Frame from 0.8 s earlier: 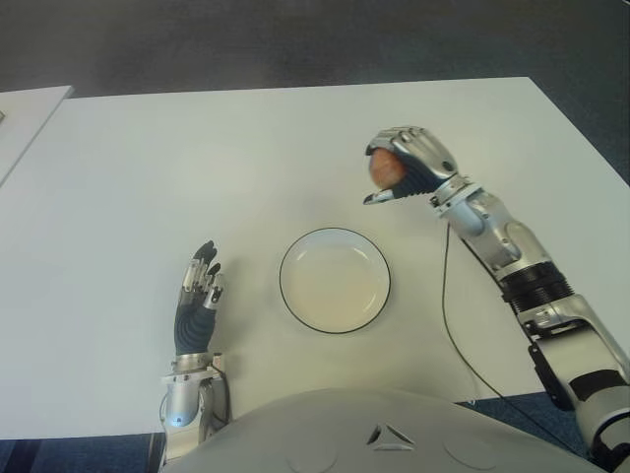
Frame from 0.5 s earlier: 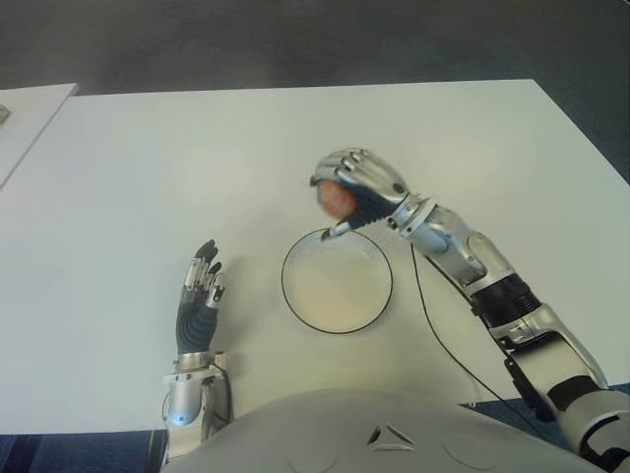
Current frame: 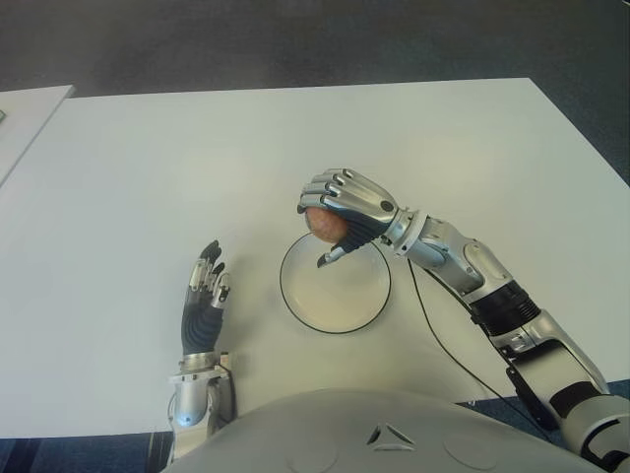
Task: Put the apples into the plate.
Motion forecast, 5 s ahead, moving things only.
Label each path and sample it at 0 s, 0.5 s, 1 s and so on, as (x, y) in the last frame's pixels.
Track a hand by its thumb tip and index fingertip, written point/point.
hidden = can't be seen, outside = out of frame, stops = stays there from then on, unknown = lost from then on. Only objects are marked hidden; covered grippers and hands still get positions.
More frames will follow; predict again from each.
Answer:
red apple: (328, 221) (326, 239) (336, 251) (346, 262) (352, 269) (355, 268) (362, 269) (368, 267) (368, 268) (361, 270) (356, 272)
left robot hand: (227, 287)/(216, 246) (237, 285)/(225, 245) (243, 285)/(231, 246) (249, 285)/(237, 246) (253, 285)/(240, 246) (252, 285)/(238, 246) stops
right robot hand: (318, 265)/(299, 211) (323, 285)/(297, 233) (336, 297)/(307, 247) (350, 308)/(317, 261) (356, 316)/(323, 267) (355, 318)/(326, 265) (360, 317)/(334, 264) (363, 314)/(339, 262) (363, 313)/(339, 259) (359, 308)/(329, 248) (355, 301)/(322, 238)

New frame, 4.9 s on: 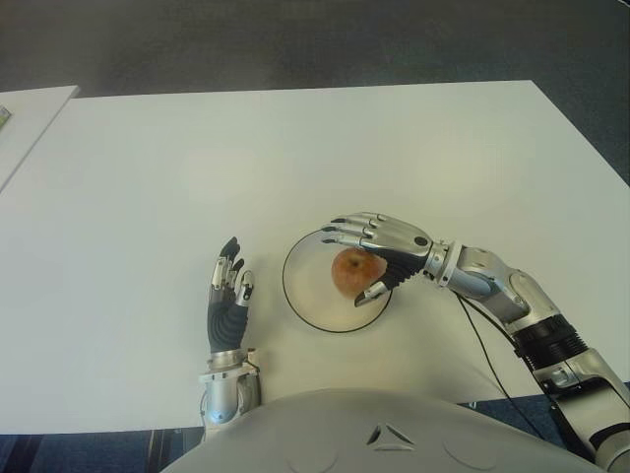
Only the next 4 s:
left robot hand: (249, 286)/(234, 243) (248, 285)/(234, 244) (246, 284)/(231, 243) (244, 284)/(226, 243) (243, 283)/(226, 243) (238, 283)/(221, 243) (233, 282)/(214, 243) (247, 280)/(228, 243) (265, 275)/(244, 240)
right robot hand: (355, 304)/(322, 240) (354, 295)/(321, 231) (358, 239)/(340, 196) (409, 190)/(390, 166) (434, 192)/(403, 178) (439, 208)/(406, 185) (433, 232)/(412, 188) (433, 231)/(418, 185) (432, 232)/(417, 185)

